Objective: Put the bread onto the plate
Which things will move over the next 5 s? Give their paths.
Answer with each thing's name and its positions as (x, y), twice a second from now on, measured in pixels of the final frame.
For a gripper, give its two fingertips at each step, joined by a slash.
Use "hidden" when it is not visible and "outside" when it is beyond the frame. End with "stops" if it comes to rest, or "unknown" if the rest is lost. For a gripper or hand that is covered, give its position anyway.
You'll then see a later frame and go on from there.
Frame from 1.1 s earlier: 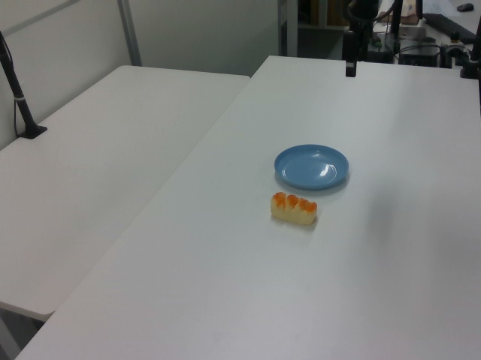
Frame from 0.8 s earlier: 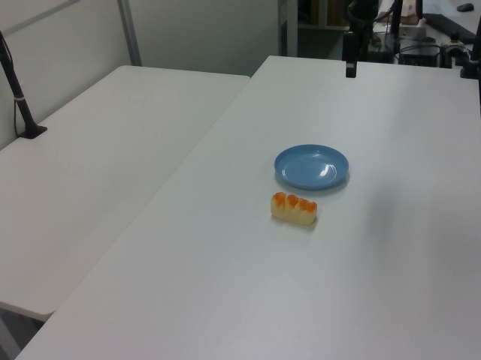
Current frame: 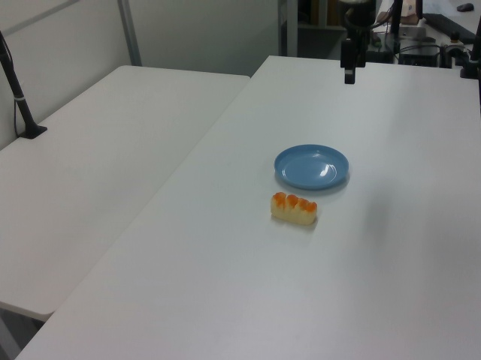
bread loaf: (294, 209) (294, 209) (294, 209) (294, 209) (294, 208) (292, 207) (302, 156) (310, 149) (310, 160) stops
gripper: (360, 68)/(350, 84) (345, 87)/(337, 104) (320, 140)/(308, 159) (307, 176)/(294, 197) (300, 198)/(287, 220) (294, 206)/(289, 213) (304, 153)/(300, 159) (312, 147)/(310, 154) (311, 148)/(305, 166) (316, 104)/(305, 123) (352, 51)/(338, 66)

